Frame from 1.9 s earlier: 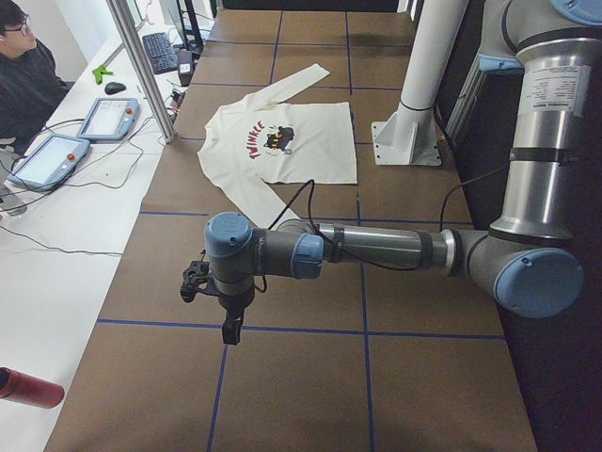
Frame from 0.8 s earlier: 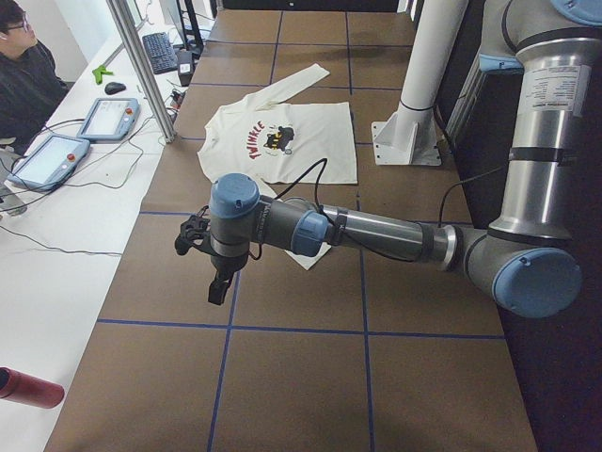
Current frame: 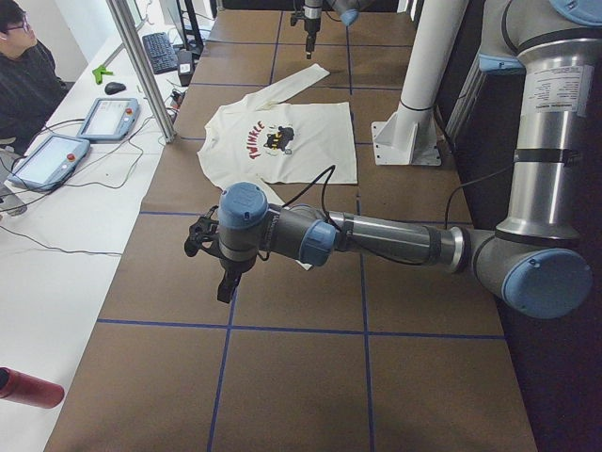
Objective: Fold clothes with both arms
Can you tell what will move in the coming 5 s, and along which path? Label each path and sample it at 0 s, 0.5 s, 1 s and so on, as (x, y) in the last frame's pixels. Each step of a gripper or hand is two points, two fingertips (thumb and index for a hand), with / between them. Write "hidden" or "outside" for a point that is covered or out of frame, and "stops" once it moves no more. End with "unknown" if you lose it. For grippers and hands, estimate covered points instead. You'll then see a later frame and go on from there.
green-handled reacher tool: (111, 61) (111, 61) (111, 61) (111, 61) (111, 61) (111, 61) (111, 61) (110, 60) (89, 53) (49, 42) (10, 30)
human hand on the right: outside outside outside outside outside outside outside (97, 83)/(100, 76) (82, 74)/(86, 68) (55, 58)/(60, 52) (27, 41)/(34, 36)
robot's right gripper: (308, 59)/(311, 51) (314, 69)/(317, 60) (316, 73)/(319, 63) (318, 73)/(321, 63) (320, 72)/(323, 63) (320, 74)/(323, 64) (321, 74)/(323, 64) (322, 73)/(325, 64) (322, 74)/(324, 65) (323, 72)/(323, 71) (317, 70)/(317, 70)

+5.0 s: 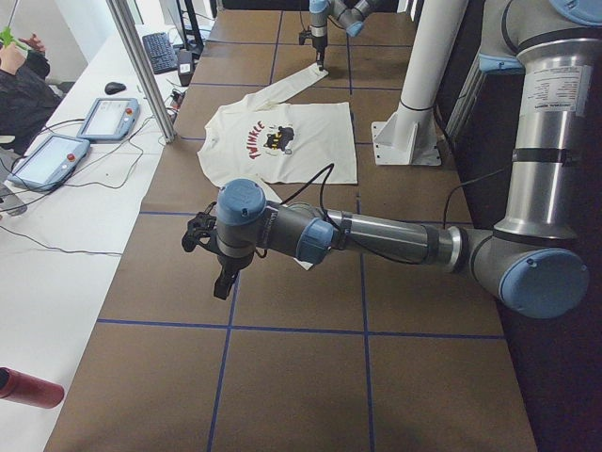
green-handled reacher tool: (10, 30) (15, 31) (20, 32) (23, 31) (23, 28) (23, 27) (24, 28) (27, 26) (32, 24) (33, 27) (33, 30)
human hand on the right: (27, 41)/(34, 36) (21, 32)/(26, 26) (14, 23)/(18, 15) (11, 17)/(14, 10) (11, 17)/(15, 9) (11, 18)/(14, 10) (9, 21)/(13, 13) (18, 23)/(19, 14) (31, 27)/(29, 18) stops
human hand on the left: (11, 43)/(20, 48) (24, 74)/(31, 79) (38, 105)/(42, 110) (44, 120)/(47, 125) stops
robot's left gripper: (225, 292)/(240, 261) (222, 289)/(237, 258) (219, 287)/(235, 256) (220, 288)/(235, 258) (221, 290)/(236, 259) (220, 288)/(235, 258) (232, 279)/(240, 249) (277, 259)/(273, 233) (311, 248)/(301, 226) (316, 262)/(304, 242) (319, 267)/(307, 247)
robot's right gripper: (318, 70)/(318, 70) (291, 74)/(291, 74) (249, 85)/(249, 85) (229, 124)/(229, 124) (244, 150)/(245, 150) (247, 154)/(248, 148) (249, 133)/(253, 123) (258, 100)/(260, 89) (265, 77)/(265, 66) stops

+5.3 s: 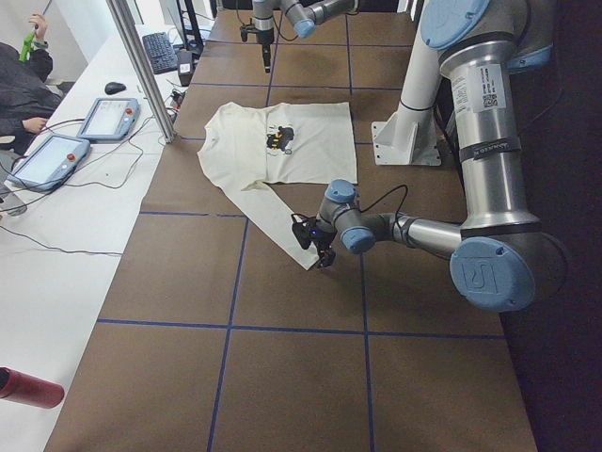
cream long-sleeved printed shirt: (274, 157) (274, 157) (274, 157) (274, 156) (273, 155) (273, 148) (273, 144) stops
green-handled reacher tool: (34, 32) (46, 27) (41, 25) (37, 25) (40, 27) (43, 30) (39, 26) (38, 25) (39, 25) (37, 22) (34, 20)
human hand on the right: (35, 27)/(31, 19) (46, 27)/(52, 31) (39, 26)/(41, 24) (33, 25)/(29, 18) (33, 26)/(31, 21) (38, 25)/(43, 25) (31, 25)/(30, 21) (29, 24)/(25, 18) stops
robot's left gripper: (319, 267)/(308, 247) (317, 263)/(310, 253) (315, 255)/(313, 252) (315, 240)/(315, 239) (282, 216)/(282, 216) (247, 154)/(247, 153) (237, 95)/(237, 94) (247, 95)/(247, 94) (247, 95)/(247, 92) (251, 107)/(250, 91) (258, 130)/(260, 112)
robot's right gripper: (268, 73)/(267, 63) (268, 73)/(267, 63) (268, 73)/(267, 62) (267, 70)/(267, 60) (279, 62)/(279, 52) (289, 57)/(289, 48) (288, 53)/(289, 44) (288, 53)/(288, 44) (288, 53)/(288, 44) (284, 54)/(286, 46) (291, 68)/(293, 60)

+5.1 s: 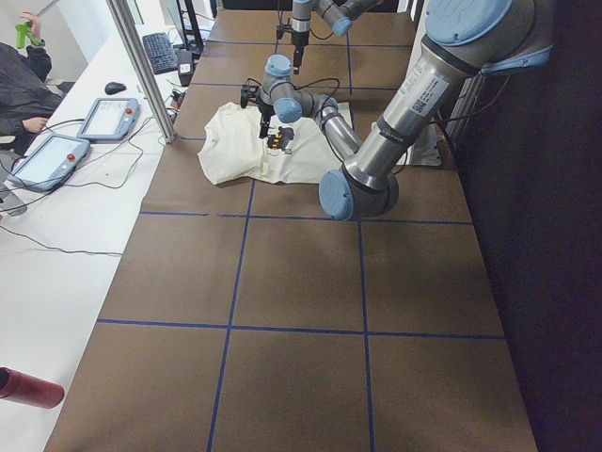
green-handled reacher tool: (34, 19) (45, 31) (46, 32) (47, 31) (47, 31) (48, 30) stops
human hand on the right: (27, 24)/(22, 15) (39, 24)/(45, 25) (41, 26)/(48, 28) (41, 27)/(49, 30) (42, 27)/(50, 29) (43, 25)/(50, 28) (44, 25)/(51, 27) (48, 28)/(55, 30) (52, 30)/(60, 33) (51, 30)/(58, 31) (47, 28)/(54, 27)
robot's left gripper: (261, 138)/(264, 120) (278, 161)/(283, 142) (282, 162)/(288, 142) (283, 161)/(288, 142) (283, 161)/(288, 141) (283, 161)/(288, 141) (282, 161)/(288, 142) (297, 164)/(297, 144) (329, 167)/(323, 149) (350, 179)/(342, 164) (354, 185)/(346, 172)
robot's right gripper: (296, 75)/(299, 66) (326, 100)/(329, 91) (341, 103)/(344, 94) (343, 108)/(345, 98) (343, 109)/(345, 99) (343, 109)/(344, 104) (343, 108)/(343, 105) (340, 104)/(340, 104) (337, 100)/(337, 100) stops

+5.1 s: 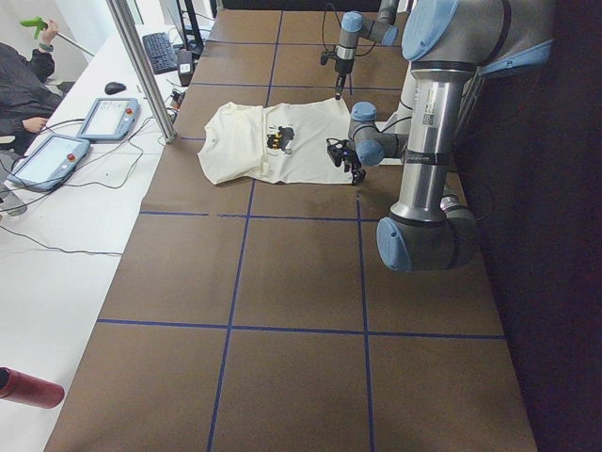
cream long-sleeved printed shirt: (275, 143) (275, 143) (275, 143) (275, 143) (275, 142) (277, 140) (292, 138) (307, 136) (306, 136) (291, 139) (283, 141)
human hand on the right: (46, 27)/(53, 25) (49, 30)/(49, 24) (49, 30)/(48, 22) (46, 27)/(48, 21) (49, 27)/(54, 24) (58, 31)/(66, 33) (56, 31)/(65, 33) (54, 30)/(64, 34) (51, 29)/(61, 32) (48, 28)/(56, 29) (46, 27)/(54, 28)
robot's left gripper: (354, 185)/(347, 173) (353, 186)/(347, 177) (355, 186)/(350, 179) (357, 186)/(353, 180) (355, 182)/(355, 181) (357, 167)/(356, 167) (366, 152)/(366, 151) (391, 145)/(391, 145) (382, 139)/(382, 138) (338, 138)/(338, 138) (285, 146)/(285, 146)
robot's right gripper: (337, 100)/(337, 100) (337, 100)/(337, 100) (336, 99)/(336, 99) (335, 99)/(335, 99) (334, 98)/(334, 98) (337, 95)/(337, 94) (351, 81)/(351, 81) (367, 70)/(367, 70) (345, 74)/(345, 74) (306, 71)/(307, 71) (275, 80)/(275, 80)

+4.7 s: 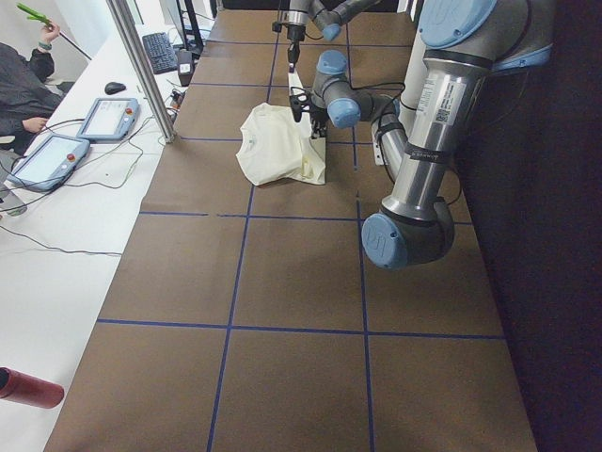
cream long-sleeved printed shirt: (284, 140) (282, 142) (280, 144) (279, 144) (279, 145) (279, 145) (279, 145) (279, 145) (281, 144) (290, 138) (299, 133)
human hand on the right: (47, 27)/(55, 28) (46, 27)/(53, 27) (44, 26)/(52, 27) (44, 26)/(52, 26) (44, 26)/(52, 26) (44, 24)/(51, 26) (43, 22)/(50, 24) (42, 22)/(49, 23) (40, 22)/(47, 22) (38, 21)/(45, 21) (36, 20)/(42, 20)
robot's left gripper: (313, 138)/(313, 138) (270, 154)/(270, 153) (254, 171)/(254, 171) (251, 173)/(251, 173) (252, 173)/(251, 172) (253, 179)/(249, 164) (254, 178)/(249, 159) (255, 173)/(250, 154) stops
robot's right gripper: (291, 74)/(291, 74) (266, 84)/(267, 84) (256, 89)/(256, 89) (255, 93)/(255, 92) (256, 96)/(257, 95) (258, 95)/(265, 92) (288, 98)/(293, 95) (300, 104)/(304, 99) (303, 106)/(304, 104) (306, 105)/(306, 105) (327, 100)/(327, 100)

